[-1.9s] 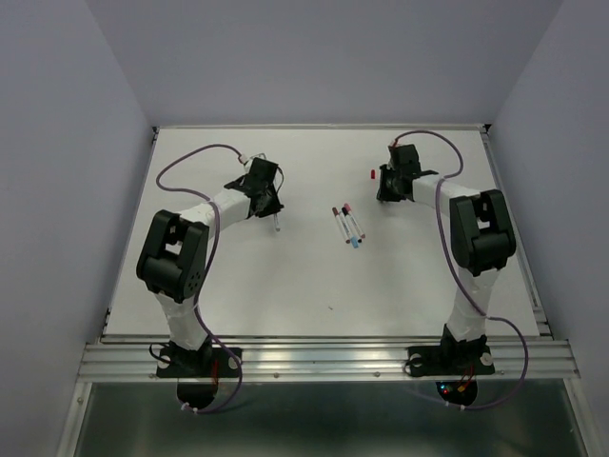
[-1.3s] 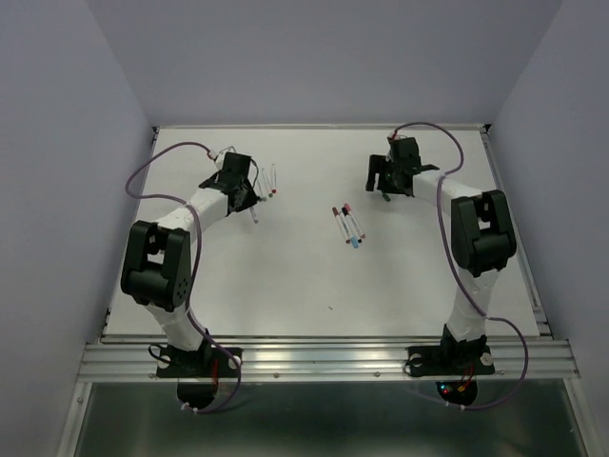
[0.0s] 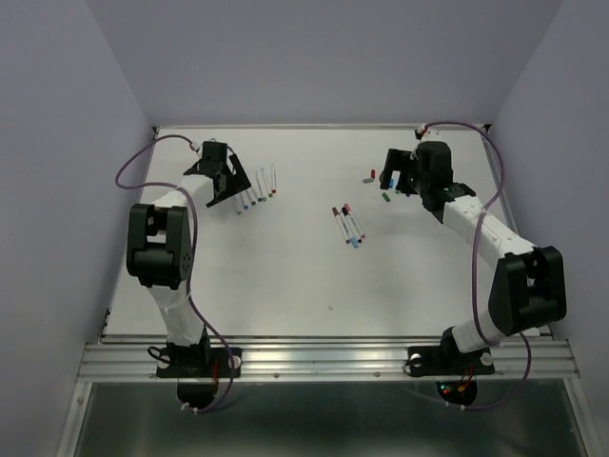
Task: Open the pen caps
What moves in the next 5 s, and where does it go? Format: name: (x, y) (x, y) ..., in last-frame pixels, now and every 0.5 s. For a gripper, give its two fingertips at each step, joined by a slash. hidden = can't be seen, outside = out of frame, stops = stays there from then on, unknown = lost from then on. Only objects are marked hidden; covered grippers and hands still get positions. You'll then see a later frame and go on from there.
white pen with dark red end: (342, 227) (342, 227) (342, 227) (342, 227) (338, 227) (330, 227) (319, 220) (323, 206) (333, 198) stops
dark red pen cap: (335, 211) hidden hidden hidden hidden hidden hidden (337, 177) hidden (342, 170) (338, 170)
robot's left gripper: (221, 199)/(245, 188) (291, 212)/(319, 207) (309, 220)/(336, 215) (314, 225)/(342, 221) (311, 228)/(338, 225) (321, 228)/(328, 227) (313, 226)/(313, 226) (329, 187)/(330, 187) (336, 193)/(336, 193) stops
robot's right gripper: (382, 176)/(412, 179) (388, 180)/(419, 185) (395, 179)/(426, 184) (397, 178)/(429, 184) (398, 178)/(430, 184) (398, 179)/(430, 185) (391, 179)/(422, 184) (350, 173)/(366, 168) (336, 178)/(344, 174) (335, 172)/(337, 170) (336, 169)/(337, 168)

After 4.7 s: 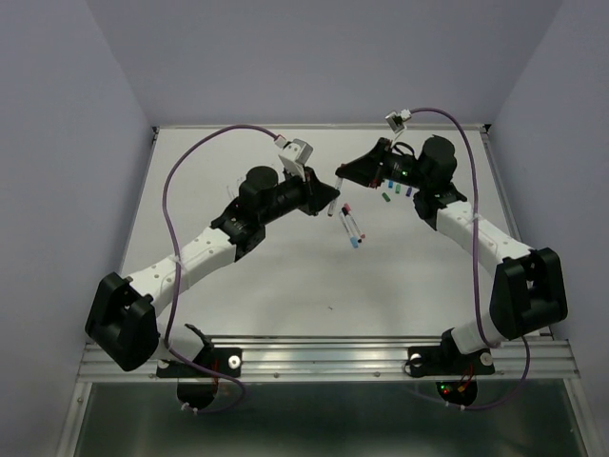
white pen with dark red end: (336, 194) (329, 194) (323, 228) (278, 208) (254, 202) (237, 204) (224, 204) stops
dark red pen cap: (342, 170) (335, 170) hidden hidden hidden hidden (376, 182) (376, 182) hidden (376, 182) (376, 182)
robot's left gripper: (337, 190)/(337, 190) (330, 191)/(331, 192) (322, 231)/(323, 231) (283, 203)/(284, 203) (242, 210)/(243, 210) (222, 208)/(222, 207) (223, 204)/(223, 204) (217, 205)/(234, 194) (238, 192)/(264, 179) (312, 221)/(340, 217) (321, 224)/(345, 222)
robot's right gripper: (335, 171)/(336, 170) (331, 167)/(332, 166) (366, 118)/(369, 118) (377, 161)/(380, 162) (377, 190)/(381, 190) (373, 183)/(384, 184) (369, 165)/(398, 166) (369, 171)/(398, 172) (375, 180)/(405, 182) (387, 176)/(417, 182) (389, 179)/(421, 185)

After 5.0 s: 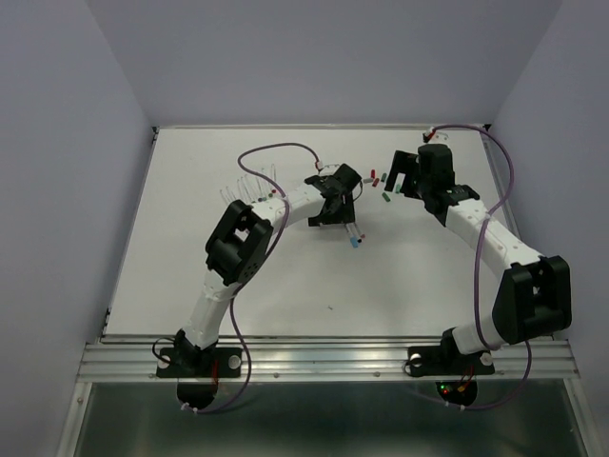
light blue pen cap: (354, 243) (356, 242) (357, 242) (357, 242) (357, 242) (357, 242) (352, 242) (342, 246) stops
robot's left gripper: (321, 224)/(345, 222) (323, 227)/(346, 225) (324, 226)/(346, 224) (327, 221)/(350, 219) (328, 220)/(351, 218) (328, 223)/(350, 221) (333, 224)/(342, 223) (340, 220)/(340, 220) (329, 187)/(330, 187) (326, 216)/(346, 216) (327, 221)/(352, 223)

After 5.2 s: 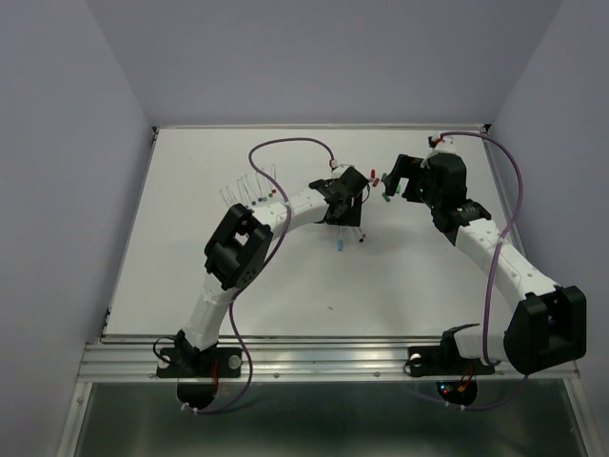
white pen with light blue end: (340, 228) (341, 228) (339, 228) (338, 228) (332, 228) (327, 204) (323, 176) (323, 173) (322, 173) (321, 174) (285, 160)
light blue pen cap: (340, 246) (340, 246) (340, 245) (335, 244) (328, 244) (327, 223) (329, 196) hidden hidden hidden hidden
robot's left gripper: (326, 221)/(351, 223) (328, 224)/(348, 226) (333, 225)/(343, 226) (334, 225)/(339, 226) (331, 225)/(335, 226) (323, 191)/(327, 191) (321, 171)/(324, 169) (321, 170)/(324, 169) (321, 169)/(324, 168) (316, 168)/(319, 166) (270, 145)/(273, 142)
robot's right gripper: (387, 178)/(417, 182) (388, 179)/(418, 183) (389, 178)/(420, 183) (391, 178)/(422, 183) (392, 178)/(423, 183) (377, 182)/(405, 183) (336, 199)/(352, 194) (322, 197)/(333, 193) (323, 195)/(325, 194) (324, 195)/(326, 194) (330, 219)/(331, 218)

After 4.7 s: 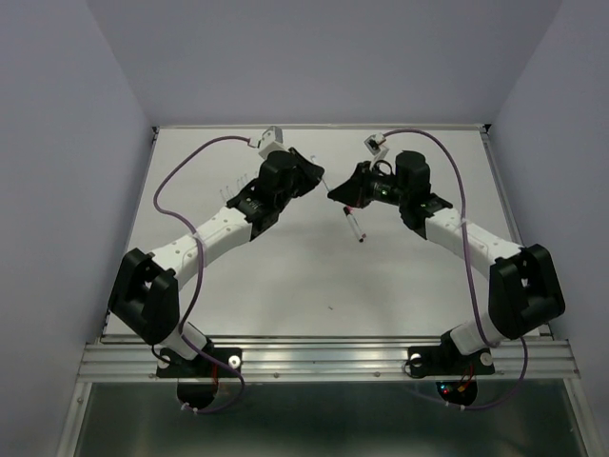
white pen with light blue end: (321, 175) (261, 149) (228, 188) (218, 214) (216, 218) (218, 216) (223, 213) stops
robot's left gripper: (316, 169)/(318, 167) (253, 140)/(256, 137) (221, 178)/(224, 176) (212, 210)/(214, 208) (210, 213)/(212, 211) (211, 213)/(214, 210) (211, 214)/(224, 205) (208, 200)/(232, 182) (227, 199)/(252, 183) stops
robot's right gripper: (327, 197)/(329, 196) (331, 223)/(332, 222) (364, 195)/(367, 195) (382, 189)/(385, 189) (383, 190)/(387, 190) (378, 190)/(386, 190) (379, 168)/(396, 169) (366, 189)/(394, 188) (338, 215)/(364, 210) (330, 224)/(355, 219) (329, 231)/(354, 225)

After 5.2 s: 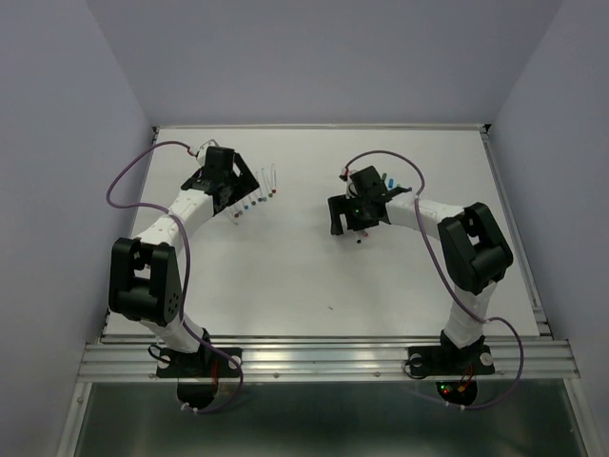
white pen with black cap: (352, 226) (338, 227) (328, 224) (324, 207) (319, 182) (315, 178) (313, 177) (314, 172) (315, 176) stops
robot's left gripper: (228, 201)/(253, 186) (229, 202)/(254, 187) (234, 201)/(258, 186) (284, 205)/(306, 196) (307, 195)/(323, 194) (311, 195)/(324, 197) (316, 195)/(323, 197) (319, 194)/(321, 194) (321, 199)/(323, 199) (318, 200)/(320, 201) (313, 200)/(325, 203)
robot's right gripper: (330, 233)/(353, 228) (332, 234)/(343, 231) (333, 229)/(335, 229) (322, 212)/(324, 212) (316, 190)/(318, 190) (312, 187)/(314, 187) (310, 187)/(312, 188) (310, 182)/(312, 183) (309, 159)/(321, 160) (311, 153)/(316, 153) (311, 155)/(314, 155)

